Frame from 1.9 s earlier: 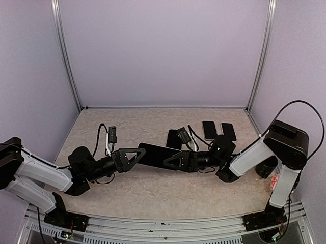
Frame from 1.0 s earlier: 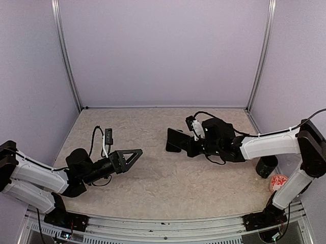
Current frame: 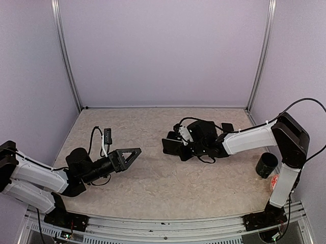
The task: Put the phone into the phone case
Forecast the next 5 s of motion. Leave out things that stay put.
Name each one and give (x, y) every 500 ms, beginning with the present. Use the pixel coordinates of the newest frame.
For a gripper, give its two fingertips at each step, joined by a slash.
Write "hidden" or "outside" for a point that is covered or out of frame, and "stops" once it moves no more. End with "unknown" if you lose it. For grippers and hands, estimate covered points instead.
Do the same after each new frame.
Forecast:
black phone: (176, 148) (175, 154) (189, 156) (198, 149) (192, 143) (204, 138) (207, 144) (205, 152) (206, 147) (193, 148) (185, 156)
black phone case: (172, 142) (169, 148) (168, 157) (179, 161) (179, 161) (179, 161) (178, 161) (176, 163) stops
robot's left gripper: (135, 151)/(140, 150) (134, 150)/(139, 149) (136, 153)/(142, 151) (139, 151)/(146, 148) (142, 159)/(152, 153) (150, 161)/(161, 155) (156, 162)/(166, 157) (157, 163)/(168, 158) (156, 163)/(167, 157) (153, 166)/(164, 160) (154, 166)/(164, 160)
robot's right gripper: (176, 151)/(177, 150) (176, 157)/(177, 156) (192, 160)/(193, 159) (198, 151)/(199, 151) (193, 146)/(194, 145) (204, 142)/(205, 141) (206, 149)/(207, 148) (206, 156)/(207, 155) (206, 150)/(207, 150) (193, 151)/(194, 151) (187, 158)/(187, 158)

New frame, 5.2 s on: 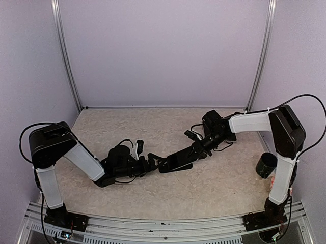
black phone: (182, 159) (181, 159) (179, 160) (178, 160) (177, 160) (175, 160) (174, 160) (174, 160) (172, 159) stops
robot's right gripper: (186, 160)/(186, 160) (185, 161)/(185, 161) (184, 162)/(184, 162) (182, 162)/(183, 163) (181, 162)/(182, 163) (178, 162)/(179, 163) (178, 162)/(178, 163) (176, 161)/(177, 162) (175, 161)/(176, 162) (174, 157)/(175, 158) (172, 160)/(173, 161)

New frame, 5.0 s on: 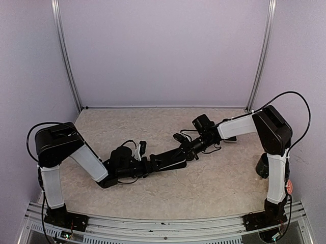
black phone: (170, 159) (170, 160) (171, 162) (171, 162) (172, 162) (172, 162) (173, 162) (172, 164) (171, 165) (172, 165) (173, 164)
robot's right gripper: (172, 160)/(173, 161) (173, 163)/(174, 164) (174, 164)/(175, 164) (174, 164)/(176, 166) (175, 165)/(177, 168) (176, 164)/(179, 167) (180, 161)/(182, 163) (186, 160)/(189, 162) (191, 158)/(194, 161) (193, 155)/(196, 157) (196, 151)/(198, 152)

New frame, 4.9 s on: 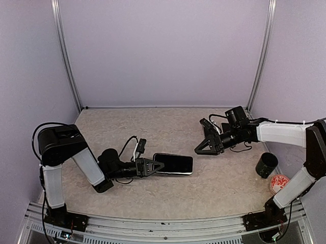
black phone: (173, 164) (174, 165) (174, 168) (174, 166) (175, 158) stops
black phone case: (173, 165) (174, 165) (174, 169) (174, 166) (175, 158) (175, 154) stops
robot's left gripper: (163, 166)/(164, 165) (163, 165)/(163, 165) (163, 169)/(163, 169) (163, 167)/(163, 167) (164, 156)/(163, 156) stops
robot's right gripper: (196, 151)/(198, 152) (196, 153)/(196, 153) (196, 155)/(194, 153) (192, 160)/(192, 159) (189, 164)/(188, 163) (191, 163)/(188, 162) (193, 162)/(191, 161) (191, 163)/(190, 163) (191, 165)/(190, 164) (191, 162)/(190, 161) (191, 158)/(191, 158)

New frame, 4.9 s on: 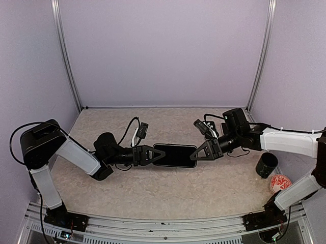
robot's right gripper: (191, 157)/(191, 157) (191, 157)/(191, 157) (191, 156)/(191, 156) (192, 155)/(192, 154) (192, 155)/(192, 155) (193, 152)/(194, 151) (197, 147)/(198, 147) (195, 158)/(196, 158) (192, 164)/(193, 164) (192, 163)/(193, 163) (188, 166)/(188, 166)

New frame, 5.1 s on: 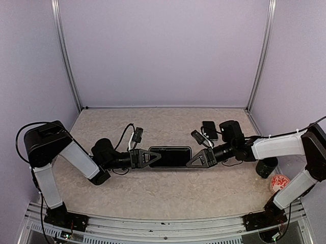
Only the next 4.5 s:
black phone: (170, 157) (170, 156) (171, 159) (171, 159) (172, 160) (173, 158) (176, 151) (176, 145) (173, 145) (173, 147)
black phone case: (170, 157) (170, 156) (171, 159) (171, 159) (172, 160) (173, 158) (176, 151) (176, 145) (173, 145) (173, 147)
robot's left gripper: (161, 156)/(161, 156) (160, 155)/(160, 155) (161, 157)/(161, 157) (161, 158)/(161, 158) (162, 157)/(161, 157) (163, 157)/(161, 157) (162, 157)/(161, 157) (168, 153)/(167, 153) (172, 150)/(171, 149) (170, 149)/(170, 149)
robot's right gripper: (187, 166)/(187, 166) (186, 165)/(186, 165) (186, 162)/(186, 162) (185, 156)/(185, 156) (185, 157)/(185, 157) (188, 154)/(188, 154) (190, 151)/(190, 151) (190, 144)/(191, 144) (188, 145)/(188, 145) (186, 149)/(187, 149)

